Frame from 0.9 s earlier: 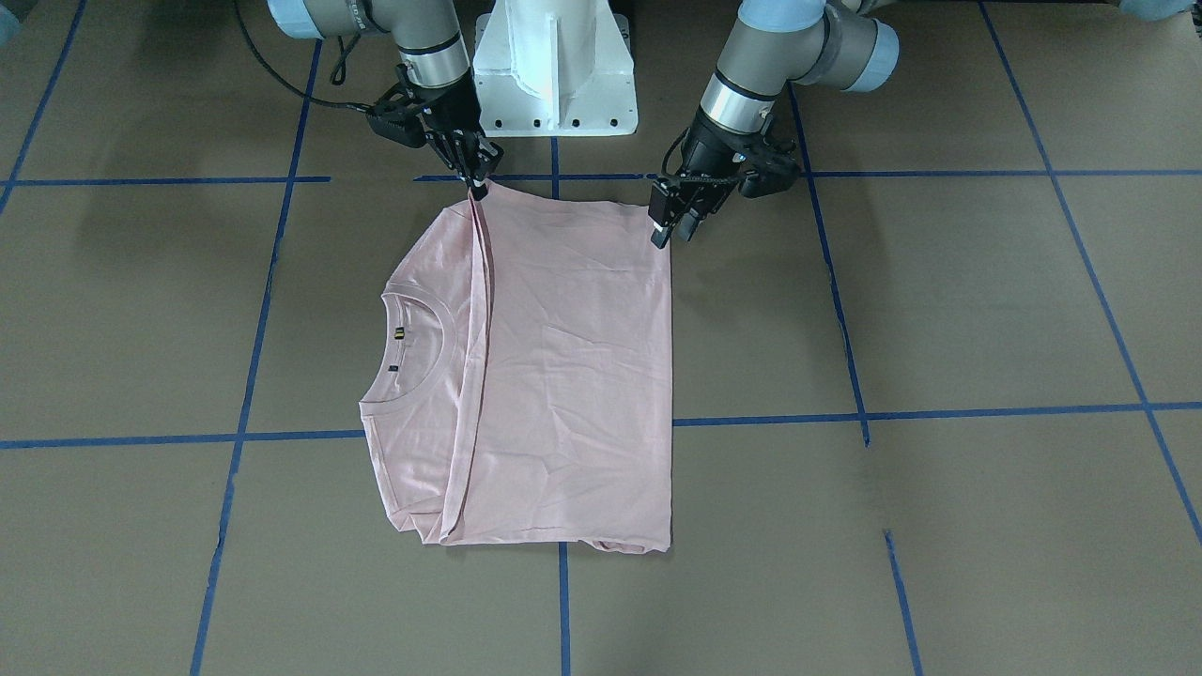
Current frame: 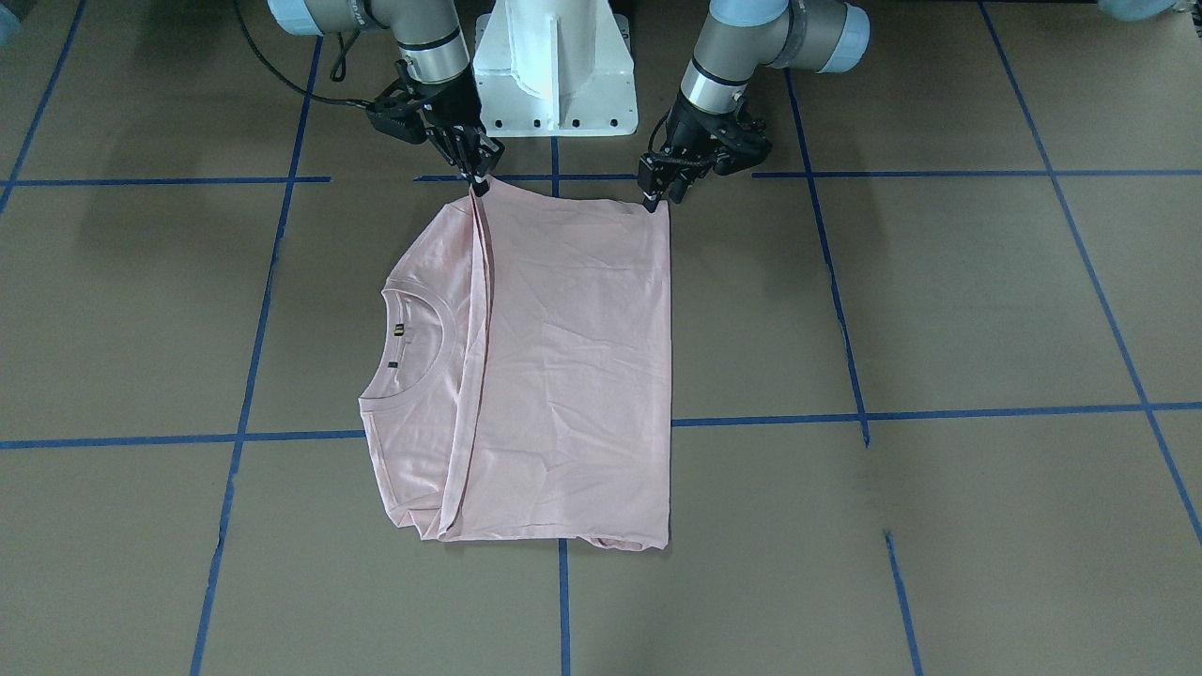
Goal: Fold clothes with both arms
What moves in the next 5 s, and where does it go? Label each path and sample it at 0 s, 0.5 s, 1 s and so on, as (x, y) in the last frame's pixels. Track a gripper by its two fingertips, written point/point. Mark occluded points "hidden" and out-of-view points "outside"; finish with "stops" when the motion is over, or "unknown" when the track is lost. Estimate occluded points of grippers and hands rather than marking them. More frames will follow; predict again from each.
pink t-shirt: (530, 372) (530, 371) (530, 370) (527, 339) (523, 303) (524, 341) (525, 351) (527, 358) stops
robot's left gripper: (672, 205)/(648, 213) (671, 208)/(650, 216) (656, 211)/(655, 211) (628, 149)/(628, 149) (618, 117)/(617, 118) (634, 232)/(634, 232) (654, 326)/(653, 327) (655, 376)/(653, 377) (690, 434)/(671, 439) (725, 427)/(688, 432) (988, 405)/(923, 392)
robot's right gripper: (482, 195)/(481, 195) (483, 194)/(482, 194) (483, 194)/(482, 194) (468, 164)/(467, 163) (454, 159)/(453, 159) (461, 285)/(460, 284) (461, 364)/(460, 363) (453, 391)/(451, 390) (451, 464)/(430, 448) (409, 466)/(355, 431) (155, 463)/(92, 437)

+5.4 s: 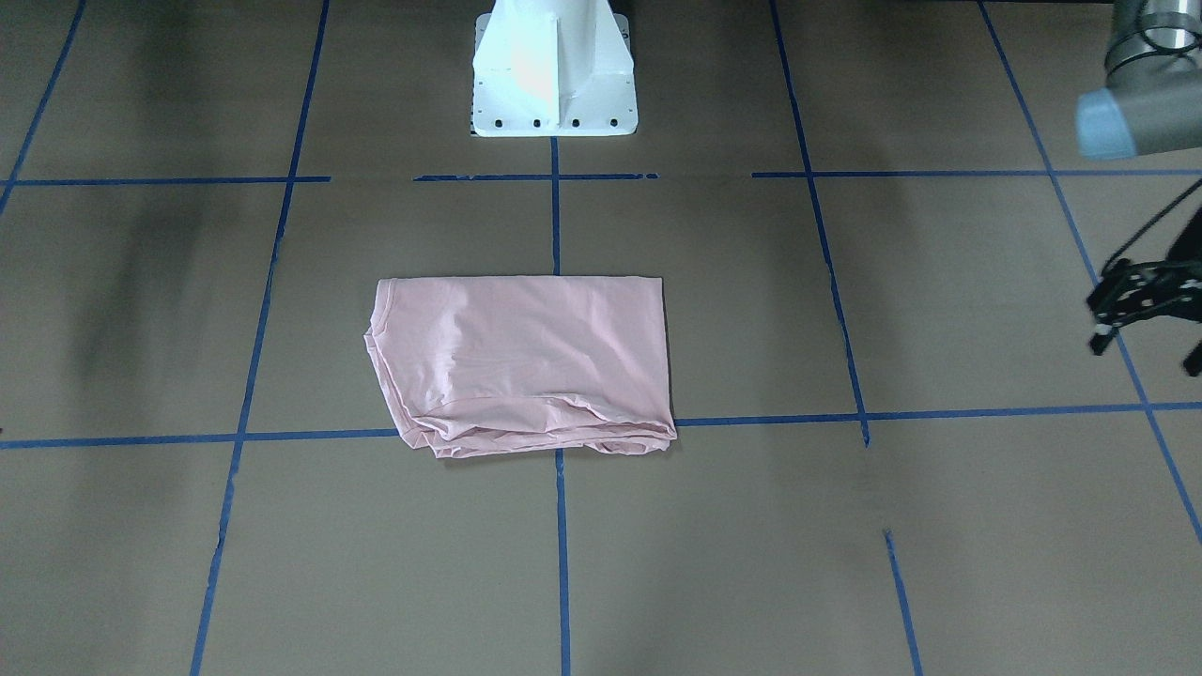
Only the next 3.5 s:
robot's left gripper: outside/(1179, 339) outside outside outside outside outside stops

